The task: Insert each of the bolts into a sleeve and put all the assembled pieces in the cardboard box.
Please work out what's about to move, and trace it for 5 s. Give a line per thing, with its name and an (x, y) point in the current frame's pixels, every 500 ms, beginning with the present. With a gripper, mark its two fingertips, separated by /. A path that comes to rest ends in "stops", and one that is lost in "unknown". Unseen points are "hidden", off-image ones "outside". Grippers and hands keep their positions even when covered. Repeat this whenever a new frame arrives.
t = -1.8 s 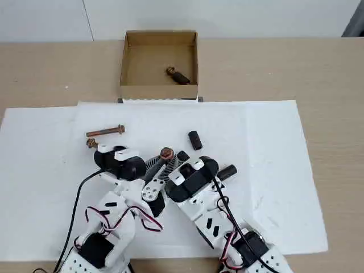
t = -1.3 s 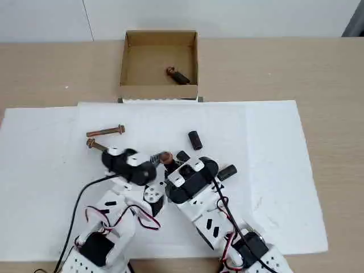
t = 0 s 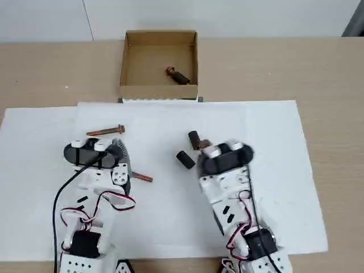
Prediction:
copper flange bolt: (209, 158) (217, 139) (210, 106) (196, 90) (181, 73) (176, 70) stops
black sleeve: hidden hidden (210, 107) hidden hidden hidden hidden hidden hidden (177, 71) (177, 71)
left gripper: (113, 140)/(119, 139) (110, 146)/(115, 146) stops
right gripper: (204, 160)/(215, 156) (210, 140)/(222, 138) (204, 109)/(216, 106) (190, 93)/(201, 88) (176, 76)/(186, 71) (171, 74)/(182, 68) (170, 75)/(184, 67) (172, 75)/(187, 68) (177, 74)/(193, 68) (182, 93)/(198, 88) (187, 122)/(203, 117)

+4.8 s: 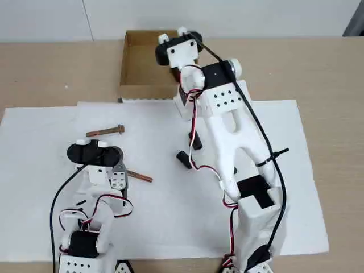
left gripper: (110, 147)/(116, 147) (110, 147)/(116, 147) (110, 147)/(116, 147) (110, 147)/(116, 147) (110, 147)/(116, 147) (110, 147)/(116, 147) (100, 144)/(106, 142) (84, 139)/(93, 136) (76, 138)/(87, 130) (82, 144)/(96, 133) (87, 147)/(100, 136)
right gripper: (185, 113)/(201, 107) (188, 136)/(205, 132) (189, 139)/(203, 135) (189, 142)/(201, 138) (190, 140)/(202, 135) (199, 122)/(210, 118) (219, 118)/(230, 115) (233, 136)/(244, 134) (246, 151)/(258, 151) (263, 158)/(274, 160) (266, 158)/(278, 160)

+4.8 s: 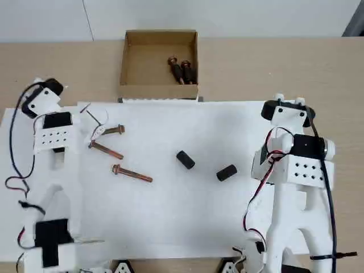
black sleeve: hidden hidden hidden hidden hidden hidden (281, 151) (258, 153) (232, 150) hidden hidden
copper flange bolt: (105, 150) (105, 150) (105, 150) (105, 150) (105, 148) (116, 146) (125, 145) (127, 146) (130, 147) (141, 152) (141, 146)
left gripper: (86, 145)/(100, 135) (89, 149)/(102, 138) (92, 151)/(104, 141) (93, 148)/(103, 141) (94, 145)/(103, 138) (105, 137)/(114, 132) (115, 129)/(124, 126) (117, 130)/(127, 127) (119, 135)/(130, 131) (131, 141)/(142, 138) (130, 137)/(141, 133)
right gripper: (266, 158)/(278, 160) (267, 158)/(278, 160) (267, 158)/(279, 160) (268, 157)/(279, 159) (271, 153)/(282, 155) (273, 153)/(286, 155) (274, 155)/(287, 157) (252, 156)/(264, 156) (218, 153)/(231, 151) (182, 164)/(192, 158) (168, 167)/(178, 159)

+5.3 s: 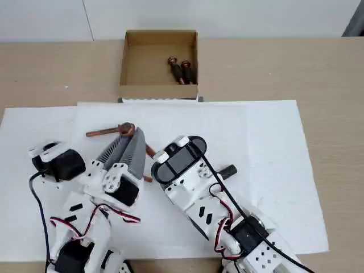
black sleeve: hidden hidden hidden hidden hidden hidden hidden hidden (196, 88) (178, 68) hidden
copper flange bolt: (140, 142) (142, 141) (149, 148) (156, 158) (156, 159) (162, 162) (173, 156) (204, 127) (196, 87) (177, 66) hidden
left gripper: (127, 133)/(139, 128) (129, 133)/(141, 127) (137, 141)/(148, 137) (146, 151)/(156, 150) (146, 152)/(158, 150) (140, 145)/(156, 165) (122, 135)/(130, 136) (106, 144)/(112, 144) (109, 148)/(115, 147) stops
right gripper: (163, 167)/(172, 159) (163, 167)/(172, 159) (160, 167)/(169, 159) (156, 168)/(165, 159) (156, 167)/(165, 158) (159, 166)/(167, 158) (169, 160)/(179, 153) (197, 130)/(209, 126) (190, 91)/(202, 87) (171, 73)/(182, 69) (167, 77)/(177, 71)

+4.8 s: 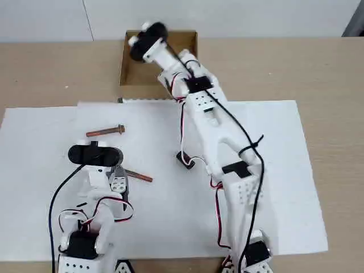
left gripper: (111, 149)/(117, 148) (111, 149)/(117, 148) (111, 149)/(117, 148) (108, 151)/(114, 151) (99, 161)/(104, 161) stops
right gripper: (168, 77)/(179, 71) (165, 77)/(176, 70) (164, 76)/(177, 67) (168, 76)/(182, 68) (177, 78)/(192, 72) (187, 92)/(203, 87) (189, 129)/(205, 124) (183, 150)/(197, 142) (177, 160)/(191, 151) (179, 164)/(192, 155) (181, 163)/(191, 156)

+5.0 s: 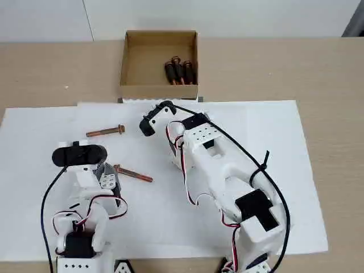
copper flange bolt: (106, 131) (106, 131) (106, 131) (106, 131) (106, 131) (106, 131) (106, 131) (106, 131) (106, 131) (106, 127) (106, 124)
left gripper: (99, 163)/(105, 163) (99, 163)/(105, 163) (99, 163)/(105, 163) (93, 150)/(100, 151) (88, 138)/(95, 138) (82, 126)/(90, 126) (91, 123)/(98, 131) (99, 121)/(105, 135) (103, 121)/(106, 135) (108, 123)/(110, 131) (109, 120)/(111, 127)
right gripper: (181, 163)/(191, 156) (180, 151)/(189, 144) (232, 118)/(244, 116) (241, 135)/(253, 134) (249, 152)/(262, 153) (258, 168)/(271, 171) stops

